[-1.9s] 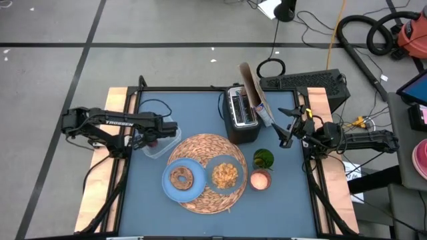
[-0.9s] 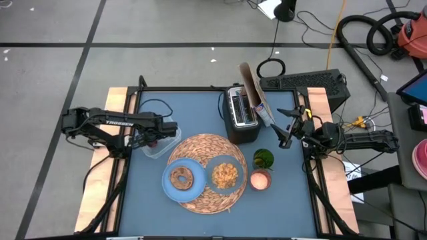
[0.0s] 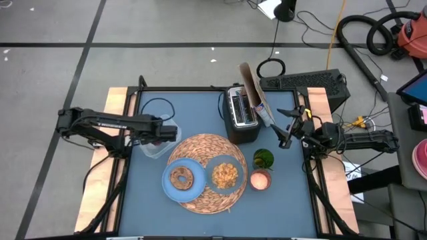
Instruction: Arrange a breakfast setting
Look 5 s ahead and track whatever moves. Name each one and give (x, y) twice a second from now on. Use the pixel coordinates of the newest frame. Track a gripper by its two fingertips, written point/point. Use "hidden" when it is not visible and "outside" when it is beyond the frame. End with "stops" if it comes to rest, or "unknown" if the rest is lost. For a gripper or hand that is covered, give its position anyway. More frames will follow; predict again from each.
dark red round fruit: (156, 140) (168, 138) (185, 141) (202, 144) (202, 148) stops
robot's left gripper: (150, 138)/(159, 137) (160, 132)/(169, 133) (190, 132)/(196, 138) (198, 141)/(202, 150) stops
robot's right gripper: (271, 123)/(277, 109) (274, 126)/(277, 111) (261, 127)/(263, 111) (234, 135)/(234, 118) (217, 146)/(215, 130) (209, 149)/(207, 133) (207, 151)/(205, 135) (204, 153)/(203, 138) stops

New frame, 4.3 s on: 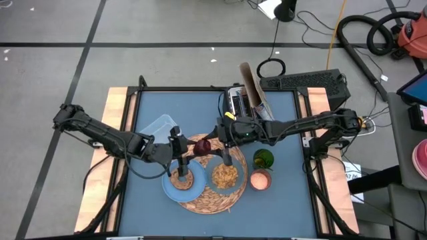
robot's left gripper: (199, 144)/(201, 154) (199, 143)/(201, 153) (198, 138)/(202, 153) (180, 136)/(186, 152) (175, 136)/(181, 151) (169, 137)/(176, 152) stops
robot's right gripper: (203, 151)/(202, 140) (203, 151)/(202, 140) (203, 151)/(202, 140) (202, 149)/(201, 138) (191, 148)/(190, 137) (197, 147)/(197, 137) (202, 149)/(202, 140) (204, 150)/(204, 140) (207, 152)/(207, 142) stops

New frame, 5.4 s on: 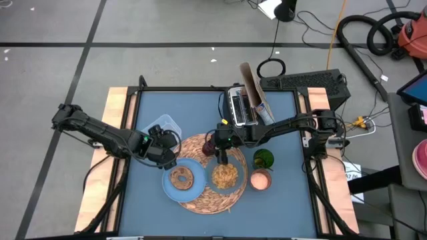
robot's left gripper: (171, 138)/(178, 152) (171, 138)/(178, 152) (171, 138)/(178, 152) (171, 138)/(178, 152) (171, 138)/(178, 152) (172, 138)/(178, 153) (172, 138)/(178, 153) (178, 139)/(185, 154) (184, 140)/(191, 155) stops
robot's right gripper: (207, 152)/(207, 142) (207, 153)/(207, 140) (207, 154)/(207, 139) (205, 153)/(205, 138) (207, 147)/(207, 130) (212, 145)/(212, 127) (228, 147)/(227, 130) (254, 153)/(252, 136) (277, 175)/(273, 158) (278, 182)/(274, 166) (270, 178)/(265, 161)

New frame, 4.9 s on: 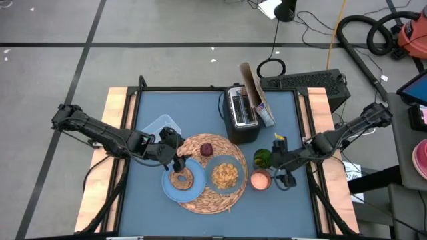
robot's left gripper: (186, 140)/(193, 155) (186, 140)/(193, 155) (186, 140)/(193, 155) (186, 140)/(193, 155) (187, 141)/(194, 155) (187, 140)/(194, 155) (189, 141)/(196, 155) (189, 141)/(196, 155) (197, 135)/(204, 149) (211, 133)/(219, 147) (237, 139)/(244, 154)
robot's right gripper: (270, 177)/(266, 160) (268, 176)/(264, 161) (267, 172)/(265, 165) (266, 170)/(265, 167) (265, 170)/(265, 167) (267, 169)/(266, 167) (268, 164)/(268, 163) stops

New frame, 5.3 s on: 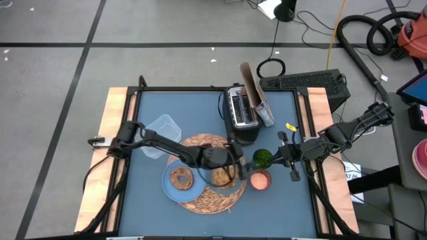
robot's left gripper: (253, 144)/(259, 160) (261, 149)/(265, 167) (263, 152)/(267, 168) (264, 155)/(267, 164) (265, 158)/(266, 161) (267, 160)/(267, 161) (267, 159)/(267, 160) (268, 158)/(268, 159) (269, 157)/(269, 158) (269, 154)/(269, 155) (269, 150)/(269, 152)
robot's right gripper: (268, 161)/(268, 161) (267, 160)/(267, 160) (266, 160)/(266, 160) (266, 160)/(266, 160) (266, 160)/(266, 160) (266, 161)/(266, 159) (269, 159)/(268, 158) (269, 159)/(269, 157) (272, 157)/(272, 155) (272, 154)/(272, 153) (272, 153)/(272, 151)

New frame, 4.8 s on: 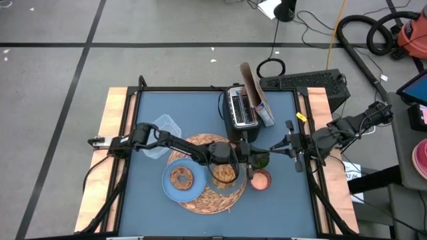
metal spoon: (262, 154) (262, 153) (263, 147) (259, 147) (256, 147) (250, 158) (248, 167) (250, 169) (247, 170) (242, 169) (239, 169)
robot's left gripper: (269, 151)/(269, 152) (269, 149)/(269, 151) (269, 146)/(269, 148) (265, 144)/(265, 145) (257, 146)/(257, 147) (255, 161)/(255, 162) (256, 167)/(255, 169) (254, 169)/(253, 171) (252, 170)/(252, 171) stops

